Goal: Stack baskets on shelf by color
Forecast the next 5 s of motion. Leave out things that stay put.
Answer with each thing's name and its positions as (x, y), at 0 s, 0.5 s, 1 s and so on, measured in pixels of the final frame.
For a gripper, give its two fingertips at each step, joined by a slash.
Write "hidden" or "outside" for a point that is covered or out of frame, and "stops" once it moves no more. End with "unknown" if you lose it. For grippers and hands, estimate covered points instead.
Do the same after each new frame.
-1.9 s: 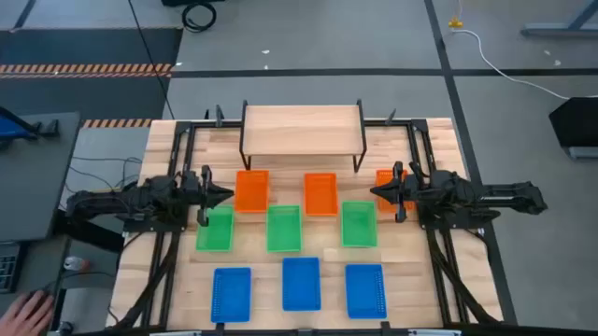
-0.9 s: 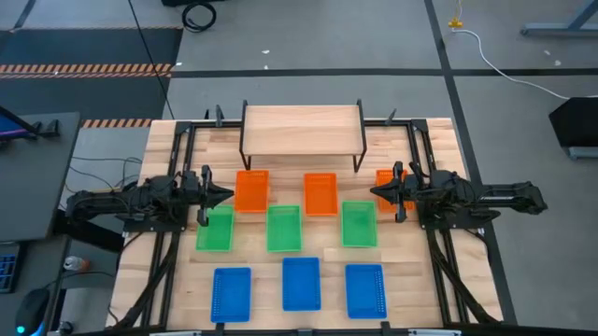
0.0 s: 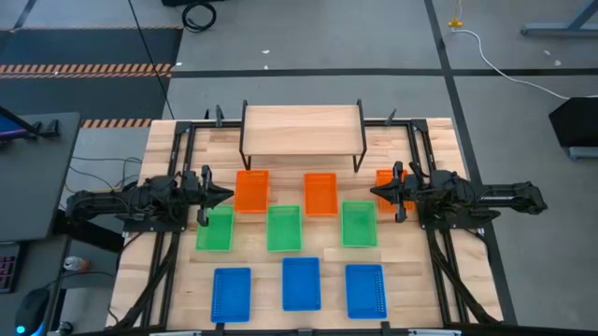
robot's left gripper: (234, 193)/(234, 194) (234, 193)/(234, 194) (234, 193)/(234, 194) (234, 193)/(234, 194) (233, 191)/(233, 193) (231, 188)/(231, 190) (211, 166)/(211, 168) (231, 168)/(232, 177) (260, 174)/(261, 185) stops
robot's right gripper: (370, 190)/(370, 190) (370, 190)/(370, 190) (370, 190)/(370, 190) (370, 190)/(370, 190) (370, 190)/(370, 190) (370, 188)/(370, 188) (374, 183)/(374, 182) (374, 184)/(372, 177) (352, 201)/(352, 193) (341, 223)/(340, 213) (323, 219)/(323, 210)

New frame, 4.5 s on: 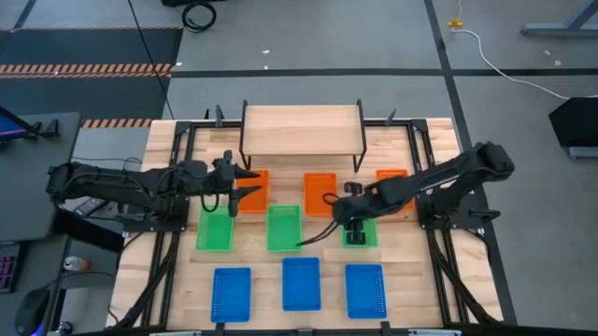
orange plastic basket: (320, 194) (320, 194) (320, 194) (321, 188) (321, 174) (321, 160) (326, 147) (333, 137) (341, 126) stops
robot's right gripper: (341, 223)/(340, 213) (323, 219)/(323, 210) (322, 219)/(322, 211) (322, 215)/(322, 214) (321, 211)/(321, 210) (318, 200)/(318, 199) (335, 153)/(335, 152) (340, 138)/(340, 137) (345, 143)/(345, 142) stops

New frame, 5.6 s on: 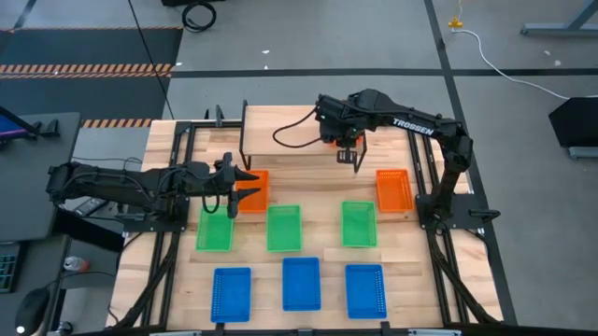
blue plastic basket: (365, 291) (365, 291) (365, 291) (365, 291) (365, 291) (365, 291) (365, 291) (367, 290) (368, 290) (358, 286) (327, 232)
robot's left gripper: (260, 178)/(261, 188) (259, 176)/(261, 186) (259, 176)/(261, 186) (259, 176)/(261, 186) (259, 176)/(261, 186) (259, 177)/(261, 187) (260, 174)/(262, 184) (259, 164)/(262, 175) stops
robot's right gripper: (342, 143)/(342, 139) (329, 175)/(329, 172) (336, 225)/(335, 219) (361, 258)/(361, 247) (366, 273)/(366, 263) (375, 295)/(376, 284) (373, 313)/(374, 303) (370, 331)/(372, 321) (373, 321)/(374, 314) (369, 318)/(369, 318) (341, 258)/(341, 257)

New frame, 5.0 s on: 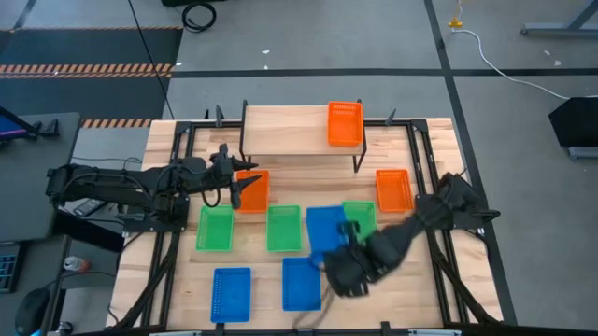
blue plastic basket: (327, 232) (309, 177) (297, 144) (303, 124) (304, 125) (299, 127) (302, 127) stops
robot's right gripper: (341, 258)/(341, 257) (321, 201)/(321, 200) (308, 167)/(308, 167) (310, 148)/(310, 148) (310, 148)/(310, 147) (310, 147)/(311, 141) (310, 146)/(311, 143) (311, 147)/(312, 143) (314, 146)/(314, 145) (315, 144)/(315, 141) (306, 161)/(306, 153)

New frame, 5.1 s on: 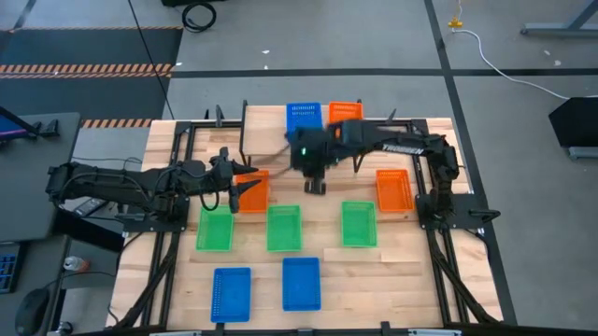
green plastic basket: (284, 228) (284, 228) (284, 228) (284, 228) (284, 228) (284, 228) (281, 213) (275, 189) (269, 165) (267, 148) (264, 130)
robot's left gripper: (259, 169)/(261, 180) (252, 170)/(254, 181) (252, 170)/(254, 181) (264, 207)/(262, 218) (280, 245)/(278, 255) (277, 244)/(277, 258) (277, 246)/(277, 251) (278, 226)/(278, 226) (261, 188)/(261, 189) (257, 162)/(257, 163) (257, 145)/(257, 145)
robot's right gripper: (304, 174)/(304, 166) (293, 225)/(292, 217) (298, 248)/(297, 240) (316, 235)/(315, 227) (349, 198)/(351, 189) (378, 196)/(380, 188) (376, 206)/(378, 198) (375, 212)/(377, 204) stops

